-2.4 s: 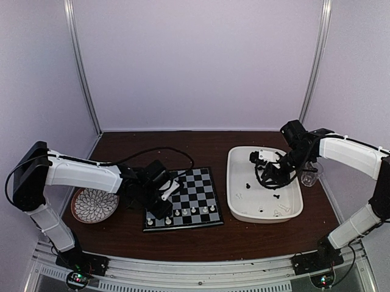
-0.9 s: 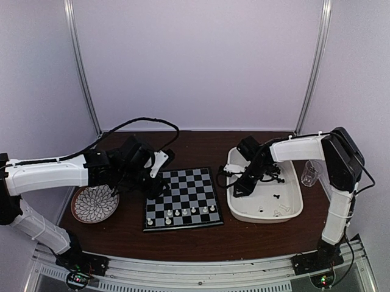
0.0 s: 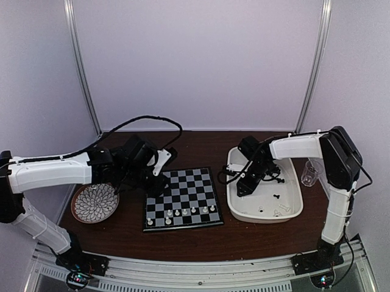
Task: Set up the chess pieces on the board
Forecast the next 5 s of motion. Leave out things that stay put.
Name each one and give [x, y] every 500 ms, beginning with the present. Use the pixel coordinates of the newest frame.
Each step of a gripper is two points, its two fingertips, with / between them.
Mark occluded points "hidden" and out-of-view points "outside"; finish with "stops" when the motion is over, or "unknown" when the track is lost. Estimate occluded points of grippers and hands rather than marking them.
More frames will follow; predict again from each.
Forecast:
white chess pawn: hidden [253, 198] hidden hidden [238, 206] [235, 205] [235, 205] hidden hidden hidden [236, 201]
robot's left gripper: [163, 181]/[171, 187] [166, 179]/[173, 184] [166, 178]/[173, 184] [166, 179]/[173, 184] [167, 180]/[174, 185] [179, 181]/[186, 186] stops
robot's right gripper: [239, 195]/[242, 192] [247, 190]/[248, 186] [254, 200]/[253, 193] [254, 205]/[254, 201] [254, 200]/[254, 198] [253, 198]/[253, 191] [247, 217]/[246, 208] [239, 203]/[239, 202] [240, 196]/[240, 195] [236, 195]/[238, 190] [237, 200]/[239, 194]

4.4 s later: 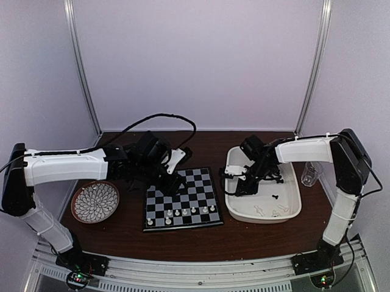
white chess pawn: hidden [236, 202] [237, 198] [237, 198] [238, 199] [241, 198] hidden hidden hidden [236, 179] [235, 179]
robot's left gripper: [180, 183]/[187, 188] [180, 183]/[187, 188] [180, 183]/[187, 188] [182, 178]/[190, 183] [182, 179]/[189, 185] [181, 180]/[188, 185] [181, 180]/[188, 185] [182, 179]/[189, 184] [208, 169]/[215, 172] [227, 174]/[232, 171] [233, 174]/[236, 171]
robot's right gripper: [237, 195]/[238, 190] [237, 200]/[239, 193] [236, 195]/[239, 189] [235, 198]/[238, 192] [234, 198]/[237, 192] [239, 198]/[242, 193] [244, 198]/[246, 194] [245, 197]/[247, 194] [243, 185]/[244, 182] [239, 184]/[240, 182] [238, 183]/[239, 181]

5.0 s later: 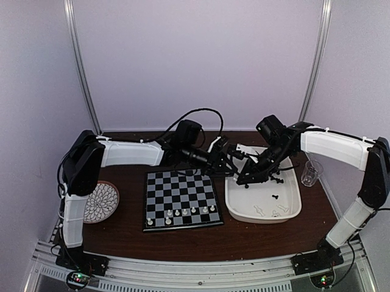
white chess pawn: [235, 179] [235, 178] [235, 178] [236, 178] [230, 180] [187, 185] [157, 197] [157, 206] [161, 210] [161, 211] [161, 213]
robot's left gripper: [233, 174]/[236, 171] [233, 177]/[237, 173] [234, 178]/[237, 174] [235, 179]/[236, 177] [234, 178]/[234, 178] [190, 169]/[191, 169] [155, 195]/[156, 196] [157, 202]/[157, 203] [160, 207]/[161, 208] [159, 212]/[160, 212] [159, 212]/[161, 214]
robot's right gripper: [238, 183]/[239, 181] [238, 182]/[238, 179] [238, 181]/[238, 179] [238, 181]/[239, 178] [242, 181]/[244, 175] [259, 186]/[261, 180] [259, 189]/[262, 182] stops

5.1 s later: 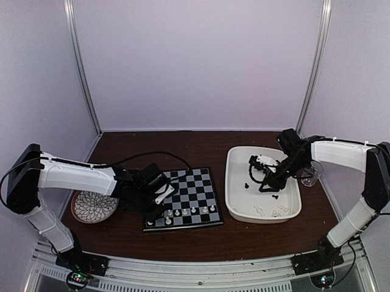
white chess rook: [259, 211] [259, 211] [259, 211] [259, 211] [259, 211] [259, 211] hidden hidden [255, 189] [244, 151] [240, 130]
robot's left gripper: [158, 212]/[161, 215] [156, 188]/[163, 195] [188, 160]/[202, 172] [177, 144]/[190, 150] [167, 125]/[180, 128] [163, 128]/[176, 133] [160, 126]/[173, 133] [156, 122]/[169, 129] [164, 121]/[176, 127] [194, 115]/[204, 120] [216, 143]/[225, 150]
robot's right gripper: [260, 190]/[263, 184] [268, 190]/[270, 184] [283, 207]/[282, 199] [276, 193]/[275, 185] [268, 192]/[267, 186] [257, 206]/[258, 201] [256, 209]/[258, 204] [263, 212]/[264, 209] [252, 184]/[253, 182] [236, 126]/[237, 125] [240, 124]/[240, 124]

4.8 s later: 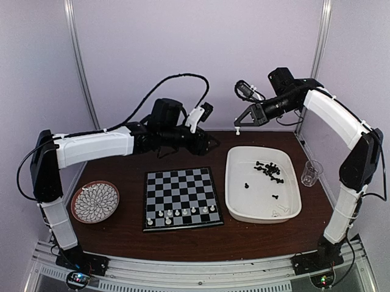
white chess rook: [238, 130] [242, 131] [243, 127] [243, 123] [243, 119] [243, 120] [243, 120] [243, 121] [226, 139] [213, 177] [207, 207]
robot's left gripper: [210, 137]/[220, 144] [224, 136]/[234, 142] [235, 141]/[243, 145] [239, 126]/[247, 128] [240, 126]/[247, 128] [240, 123]/[245, 124] [241, 122]/[243, 123] [239, 124]/[240, 124] [223, 126]/[225, 126] [208, 187]/[209, 188] [201, 209]/[201, 211]
robot's right gripper: [236, 124]/[237, 124] [242, 127]/[243, 128] [244, 116]/[244, 118] [244, 115]/[244, 117] [244, 113]/[244, 115] [244, 113]/[244, 115] [245, 114]/[244, 116] [246, 114]/[245, 116] [261, 136]/[261, 136] [264, 162]/[265, 161] [264, 161]/[265, 160]

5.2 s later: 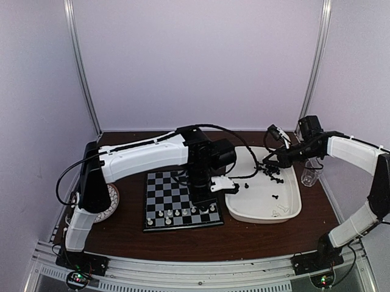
white chess rook: [206, 210] [210, 216] [212, 218] stops
robot's left gripper: [204, 209]/[204, 211] [210, 215]/[210, 217] [211, 217]/[212, 218] [211, 215]/[212, 217] [212, 215]/[212, 216] [212, 213]/[213, 216] [212, 214]/[213, 216] [215, 214]/[216, 216] [214, 212]/[216, 217] [215, 183]/[219, 192] [227, 140]/[234, 141]
robot's right gripper: [264, 162]/[265, 161] [264, 162]/[265, 161] [264, 162]/[265, 161] [264, 162]/[265, 161] [264, 162]/[265, 161] [264, 163]/[265, 162] [264, 163]/[265, 162] [263, 163]/[265, 162] [263, 163]/[264, 162] [265, 163]/[266, 162] [257, 170]/[257, 168]

